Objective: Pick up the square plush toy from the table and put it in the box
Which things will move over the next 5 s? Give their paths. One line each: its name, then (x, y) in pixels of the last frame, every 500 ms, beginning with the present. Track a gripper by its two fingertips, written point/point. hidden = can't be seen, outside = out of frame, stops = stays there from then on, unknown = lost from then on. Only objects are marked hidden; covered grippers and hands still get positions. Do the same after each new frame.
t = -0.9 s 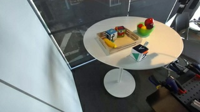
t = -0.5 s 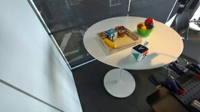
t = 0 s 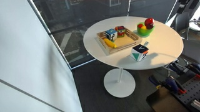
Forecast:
gripper: (191, 10)/(180, 14) (191, 10)/(180, 14) (190, 11)/(179, 15) (183, 18)/(173, 22) (170, 25)/(163, 31) (162, 33)/(153, 39) (156, 40)/(147, 46) (150, 45)/(142, 50) (147, 46)/(139, 52) (147, 48)/(139, 54) (145, 51)/(140, 54)

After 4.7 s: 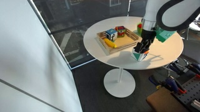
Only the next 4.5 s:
black and white plush cube: (140, 54) (139, 48) (139, 43) (132, 41) (124, 39) (119, 39) (120, 38) (125, 39) stops
gripper: (147, 49)/(139, 55) (144, 51)/(141, 53) (143, 45)/(143, 45) (144, 27)/(144, 27) (140, 22)/(139, 22) (143, 21)/(135, 22) (158, 18)/(146, 22) (172, 12)/(158, 17) (182, 5)/(168, 10) outside/(171, 4)

